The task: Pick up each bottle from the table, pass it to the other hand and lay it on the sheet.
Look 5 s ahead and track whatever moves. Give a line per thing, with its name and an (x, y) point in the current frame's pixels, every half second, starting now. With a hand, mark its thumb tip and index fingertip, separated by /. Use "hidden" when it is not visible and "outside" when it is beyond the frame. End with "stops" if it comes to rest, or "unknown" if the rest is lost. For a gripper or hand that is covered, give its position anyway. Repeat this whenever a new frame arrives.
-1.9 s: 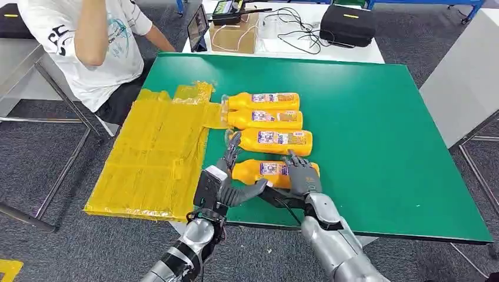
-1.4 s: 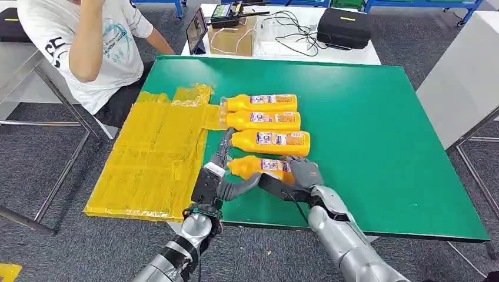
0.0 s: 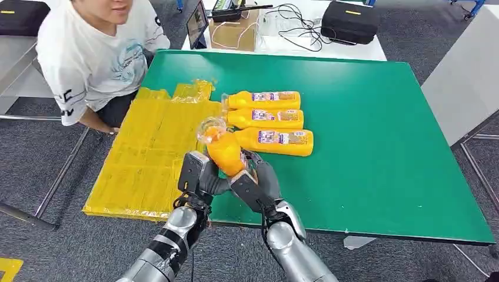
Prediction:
orange detergent bottle: (230, 157) (225, 152) (199, 141) (167, 150) (157, 158) (157, 159) (157, 160) (157, 157) (155, 139) (153, 122) (154, 105)
orange detergent bottle: (271, 141) (271, 141) (271, 141) (271, 141) (272, 141) (272, 152) (264, 187) (264, 185) (264, 181) (265, 177) (264, 170)
left robot hand: (236, 181)/(216, 146) (242, 165)/(212, 143) (214, 153)/(184, 127) (190, 161)/(177, 133) (186, 166)/(173, 143) (186, 169)/(171, 141) (179, 175)/(163, 142) (177, 169)/(171, 135) (186, 169)/(177, 132) (195, 168)/(183, 129) (205, 168)/(190, 128)
right robot hand: (233, 179)/(244, 152) (221, 191)/(241, 150) (236, 185)/(263, 143) (245, 172)/(273, 131) (240, 170)/(268, 126) (239, 171)/(265, 128) (243, 176)/(265, 133) (252, 187)/(268, 146) (262, 187)/(277, 153) (273, 187)/(286, 160) (278, 185)/(291, 163)
human hand (person's right) on the left: (119, 129)/(122, 136) (110, 143)/(109, 150) (111, 151)/(112, 158) (109, 134)/(111, 141) (129, 89)/(130, 98) (252, 145)/(241, 160) (231, 163)/(221, 174) (177, 73)/(194, 80) (157, 85)/(170, 95) (137, 97)/(146, 110) (121, 107)/(126, 122)
human hand (person's left) on the right: outside outside (150, 72)/(149, 79) (145, 57)/(154, 51) (151, 49)/(160, 46) (153, 55)/(167, 50) (148, 51)/(156, 46) (148, 53)/(155, 48) (148, 57)/(156, 52) (149, 61)/(156, 56) (149, 64)/(156, 59)
bystander's human hand: outside outside outside (472, 278)/(473, 268) (452, 276)/(455, 260) (462, 278)/(469, 259) outside outside outside outside outside

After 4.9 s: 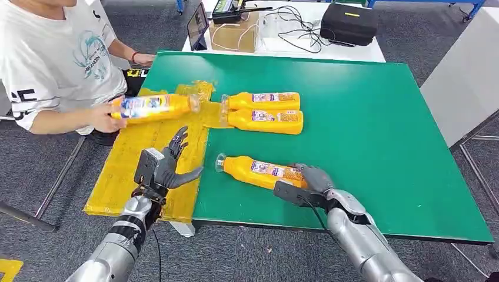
orange detergent bottle: (152, 107) (160, 97) (167, 88) stops
orange detergent bottle: (266, 175) (256, 151) (245, 134) (232, 142) (219, 150) (219, 154) (211, 150) (191, 137) (169, 130) (150, 149) (146, 153)
orange detergent bottle: (264, 120) (264, 120) (264, 120) (264, 120) (264, 120) (264, 120) (264, 120) (269, 141) (275, 165) (279, 179) (274, 185)
left robot hand: (203, 168)/(187, 127) (214, 168)/(201, 130) (224, 169)/(212, 133) (226, 173)/(210, 140) (229, 178)/(208, 147) (225, 175)/(204, 147) (213, 163)/(193, 140) (195, 148)/(176, 125) (178, 140)/(162, 115) (170, 157)/(161, 134) (170, 165)/(163, 139)
right robot hand: (281, 187)/(293, 166) (268, 178)/(283, 152) (256, 173)/(273, 142) (244, 184)/(260, 152) (232, 194)/(248, 161) (231, 198)/(246, 165) (237, 200)/(258, 160) (244, 189)/(269, 150) (248, 179)/(277, 140) (244, 181)/(272, 140) (240, 179)/(266, 139)
human hand (person's right) on the left: (121, 107)/(126, 122) outside outside outside outside (79, 6)/(66, 0) (170, 71)/(174, 64) (218, 120)/(219, 122) (244, 156)/(238, 166) (245, 172)/(239, 184) (231, 163)/(230, 173)

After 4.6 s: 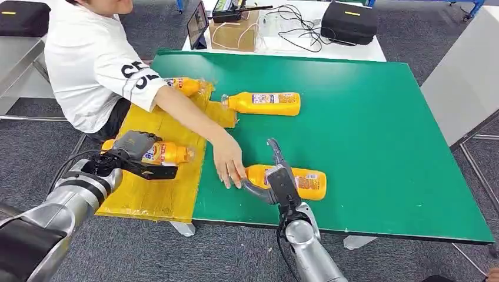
orange detergent bottle: (147, 153) (146, 154) (146, 156) (146, 156) (146, 156) (146, 156) (150, 143) (156, 121) (161, 104) stops
orange detergent bottle: (280, 181) (274, 184) (275, 179) (282, 171) (287, 171) (295, 171) (280, 164) (248, 152) (218, 142) (199, 138) (180, 134)
left robot hand: (168, 160)/(161, 138) (170, 167)/(164, 139) (172, 178)/(167, 139) (175, 175)/(162, 131) (190, 165)/(174, 120) (195, 162)/(181, 118) (206, 160)/(189, 121) (220, 160)/(198, 127) (228, 158)/(203, 131) (210, 152)/(187, 126) (192, 145)/(171, 120)
right robot hand: (243, 181)/(271, 139) (240, 180)/(266, 139) (247, 184)/(269, 144) (264, 184)/(285, 152) (269, 185)/(290, 154) (278, 183)/(297, 157) (267, 180)/(283, 153) (242, 175)/(257, 146) (223, 171)/(237, 139) (226, 172)/(244, 135) (228, 173)/(251, 131)
human hand (person's right) on the left: (246, 175)/(239, 188) (224, 147)/(225, 154) (179, 78)/(187, 76) (115, 57)/(115, 65) (107, 76)/(110, 83) (122, 119)/(120, 130) (128, 125)/(126, 137) (128, 106)/(129, 117) (127, 91)/(131, 101) stops

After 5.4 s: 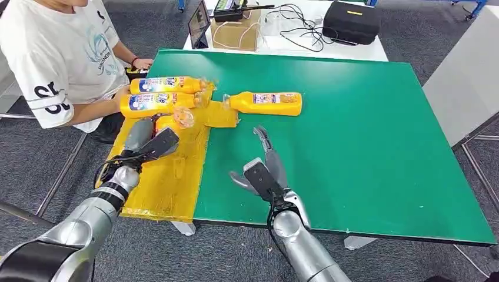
orange detergent bottle: (165, 131) (153, 154) (150, 160) (150, 162) (150, 162) (150, 162) (152, 144) (153, 126) stops
orange detergent bottle: (263, 102) (263, 102) (263, 102) (263, 102) (263, 102) (263, 102) (263, 102) (263, 102) (264, 103) (265, 105) (269, 116)
left robot hand: (177, 140)/(158, 115) (178, 161)/(174, 139) (180, 170)/(176, 145) (181, 178)/(182, 143) (189, 185)/(186, 138) (198, 166)/(185, 123) (210, 161)/(193, 123) (213, 157)/(192, 121) (214, 157)/(193, 120) stops
right robot hand: (231, 173)/(257, 129) (227, 173)/(251, 127) (223, 173)/(247, 126) (221, 172)/(243, 125) (225, 173)/(246, 126) (232, 179)/(253, 134) (236, 180)/(262, 139) (243, 179)/(272, 138) (246, 179)/(276, 137) stops
human hand (person's right) on the left: (127, 89)/(131, 101) (127, 89)/(131, 101) (127, 89)/(131, 101) (128, 90)/(132, 101) (101, 48)/(108, 58) (131, 148)/(127, 165) (132, 127)/(131, 146) (131, 111)/(131, 126) (193, 101)/(189, 116) (256, 96)/(249, 111) (259, 106)/(252, 121)

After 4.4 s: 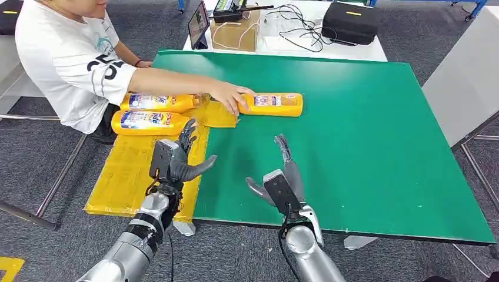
orange detergent bottle: (264, 104) (270, 113) (268, 126) (267, 140) (265, 155) (263, 167) (261, 179) stops
left robot hand: (216, 157)/(194, 119) (217, 157)/(195, 119) (218, 157)/(195, 119) (218, 158)/(196, 120) (218, 156)/(196, 119) (220, 155)/(197, 117) (222, 154)/(199, 116) (223, 154)/(201, 116) (225, 153)/(203, 115) stops
right robot hand: (247, 178)/(278, 137) (247, 179)/(277, 137) (247, 180)/(277, 138) (248, 182)/(277, 138) (249, 182)/(279, 139) (253, 181)/(281, 140) (257, 181)/(283, 142) (259, 184)/(284, 145) (258, 187)/(282, 147) (257, 190)/(278, 149) (256, 191)/(275, 153)
human hand (person's right) on the left: (255, 94)/(248, 109) (260, 104)/(253, 118) (258, 117)/(249, 133) (256, 130)/(246, 146) (253, 143)/(242, 160) (250, 156)/(239, 174) (250, 168)/(238, 187) (234, 163)/(226, 181) (183, 119)/(176, 134) (172, 56)/(164, 66) (142, 20)/(134, 24)

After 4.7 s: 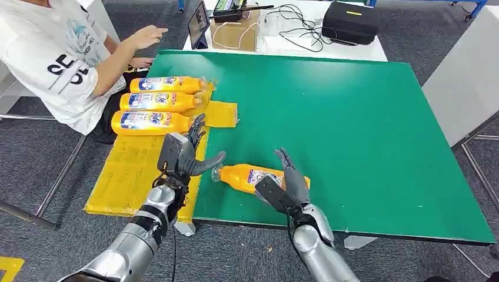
orange detergent bottle: (262, 180) (263, 180) (266, 178) (269, 173) (262, 153) (256, 140) (233, 136) (217, 139) (213, 140) (195, 137) (165, 146)
left robot hand: (225, 153)/(203, 115) (226, 155)/(206, 115) (228, 157)/(208, 116) (229, 160)/(211, 116) (228, 154)/(209, 115) (232, 154)/(215, 117) (239, 156)/(214, 126) (232, 157)/(205, 132) (230, 152)/(200, 129) (211, 149)/(187, 122) (188, 155)/(173, 131)
right robot hand: (257, 191)/(277, 150) (256, 191)/(274, 155) (257, 189)/(273, 159) (260, 185)/(274, 161) (264, 171)/(276, 145) (258, 167)/(273, 138) (239, 169)/(252, 136) (218, 172)/(234, 139) (213, 181)/(233, 138) (220, 178)/(241, 132) (231, 165)/(257, 121)
human hand (person's right) on the left: (167, 30)/(160, 39) (125, 12)/(116, 15) (113, 22)/(106, 23) (147, 74)/(147, 82) (143, 76)/(144, 83) (144, 75)/(144, 83) (145, 72)/(145, 81) (142, 71)/(145, 79) (138, 66)/(146, 74) (137, 64)/(145, 74) (141, 68)/(146, 76)

